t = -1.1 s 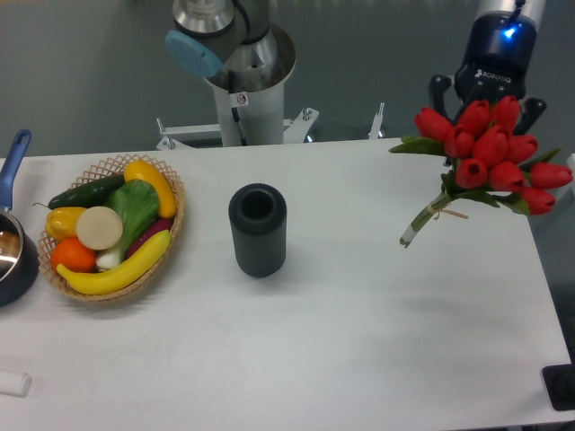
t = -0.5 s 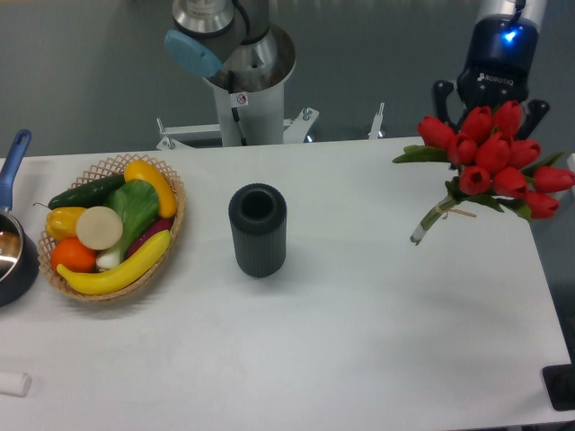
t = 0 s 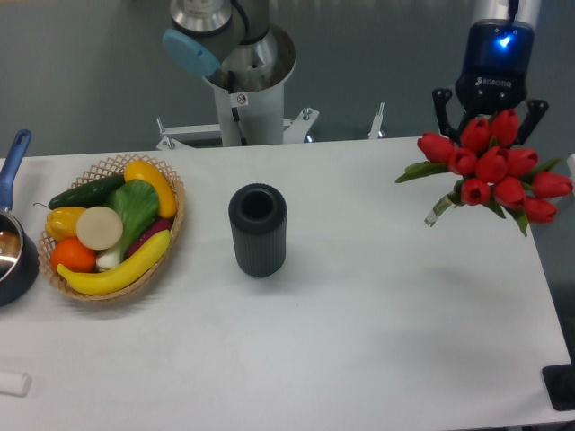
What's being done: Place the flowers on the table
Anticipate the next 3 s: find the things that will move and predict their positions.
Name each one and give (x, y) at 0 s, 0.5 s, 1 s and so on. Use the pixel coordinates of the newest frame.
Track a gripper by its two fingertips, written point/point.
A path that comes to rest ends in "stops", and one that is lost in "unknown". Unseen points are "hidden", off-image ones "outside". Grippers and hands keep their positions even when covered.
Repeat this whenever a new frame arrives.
red tulip bouquet: (489, 171) (479, 190) (446, 228) (399, 266) (374, 287) stops
gripper: (489, 176)/(456, 171) (485, 185)/(453, 182) (478, 201)/(449, 198) (453, 217)/(427, 212) (438, 233)/(414, 226) (449, 248)/(400, 229) (473, 249)/(425, 228)

